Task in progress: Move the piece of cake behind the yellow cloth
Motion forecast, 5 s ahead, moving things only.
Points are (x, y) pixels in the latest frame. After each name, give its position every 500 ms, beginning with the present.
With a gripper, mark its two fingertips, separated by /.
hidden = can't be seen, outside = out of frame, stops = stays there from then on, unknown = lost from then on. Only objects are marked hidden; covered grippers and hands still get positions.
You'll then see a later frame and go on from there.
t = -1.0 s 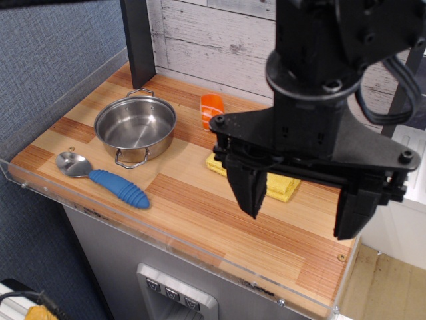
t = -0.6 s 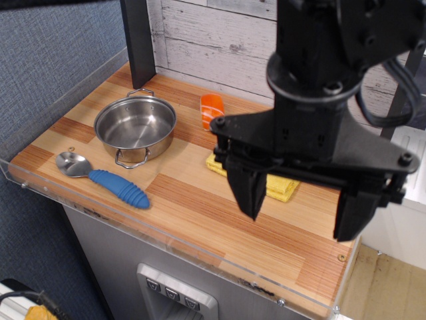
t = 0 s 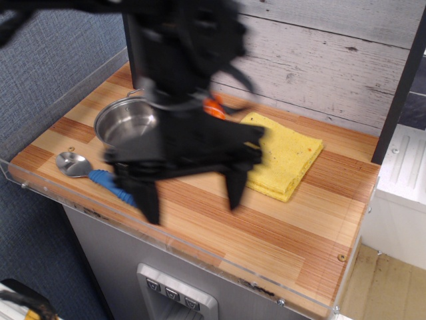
orange salmon sushi piece: (212, 111) (212, 111) (212, 111) (212, 111) (212, 111) (209, 111) (205, 106) (197, 95) (217, 123) (227, 199) (206, 236)
black robot gripper: (155, 224)/(234, 210) (158, 160)/(217, 147) (169, 129)/(219, 121) (180, 116)/(224, 110) (188, 110)/(228, 104) (191, 109)/(221, 105) (189, 103)/(216, 99) (179, 92)/(208, 87) (196, 117)/(231, 111) (204, 196)/(240, 186) (182, 237)/(217, 221)

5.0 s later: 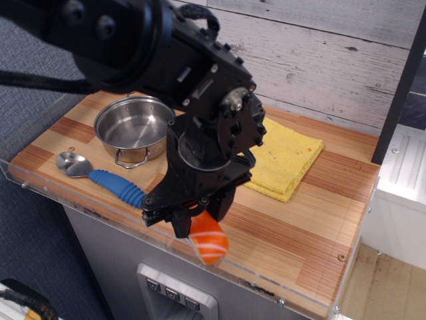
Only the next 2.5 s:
black robot gripper: (182, 237)/(217, 221) (185, 238)/(213, 214) (187, 242)/(213, 217) (177, 235)/(211, 209) (157, 195)/(208, 172) (136, 159)/(201, 149)

